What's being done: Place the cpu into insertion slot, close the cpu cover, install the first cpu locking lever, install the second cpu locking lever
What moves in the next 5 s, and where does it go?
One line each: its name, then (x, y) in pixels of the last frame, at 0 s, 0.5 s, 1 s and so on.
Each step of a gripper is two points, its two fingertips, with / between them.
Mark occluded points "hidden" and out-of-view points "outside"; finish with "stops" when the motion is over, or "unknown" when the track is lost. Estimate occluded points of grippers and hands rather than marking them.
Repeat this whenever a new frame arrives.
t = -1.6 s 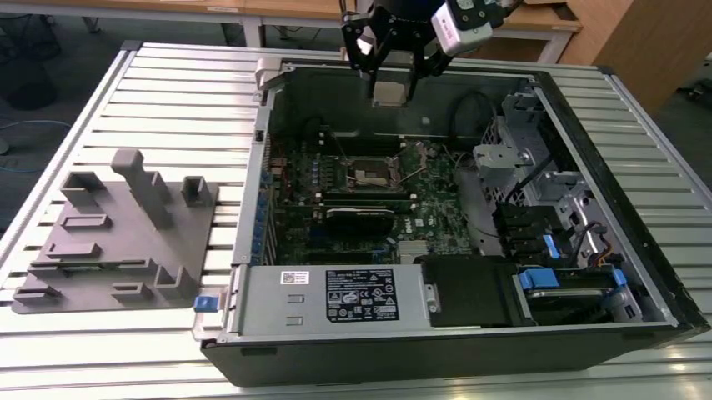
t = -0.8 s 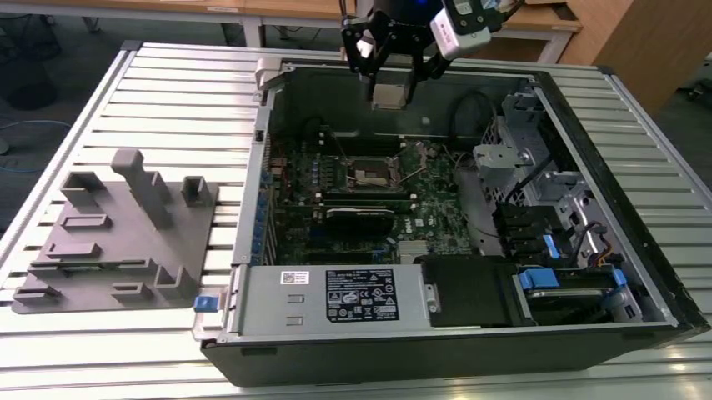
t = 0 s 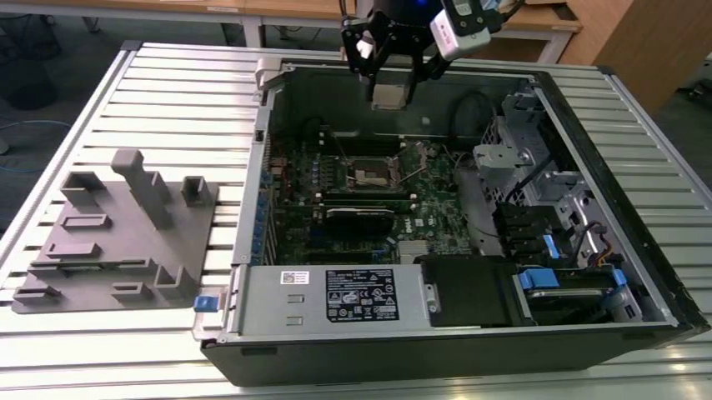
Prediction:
silver square CPU: (388, 97) (388, 99) (387, 102) (387, 104) (387, 105) (387, 106) stops

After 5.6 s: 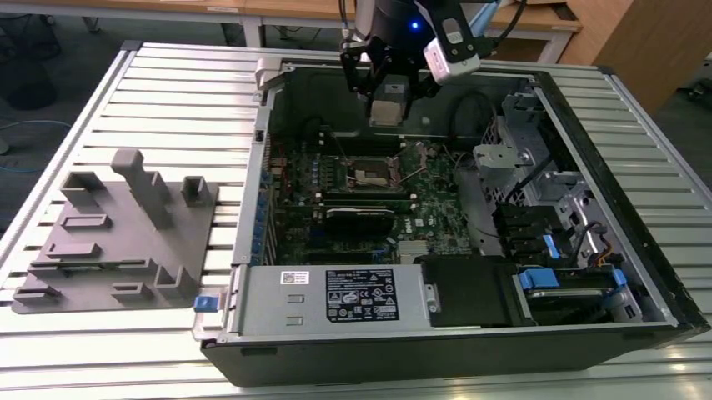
silver square CPU: (386, 112) (386, 114) (386, 115) (385, 116) (385, 117) (385, 118) (384, 121) (383, 124) (381, 127) (379, 130) (378, 133)
gripper: (400, 127)/(370, 126) (399, 128)/(369, 127) (399, 129)/(369, 128) (399, 130)/(369, 128) (399, 130)/(369, 129) (398, 132)/(369, 131) (398, 134)/(369, 133) (397, 136)/(368, 135) (396, 139)/(367, 139) (394, 142)/(365, 142) (392, 144)/(363, 144)

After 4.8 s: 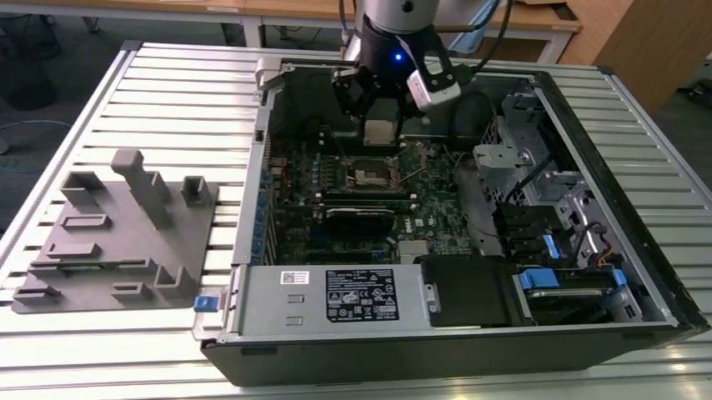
silver square CPU: (378, 132) (377, 135) (376, 138) (375, 141) (374, 143) (374, 144) stops
gripper: (393, 143)/(364, 143) (390, 146)/(361, 145) (388, 150)/(360, 149) (388, 152)/(360, 152) (387, 154)/(360, 154) stops

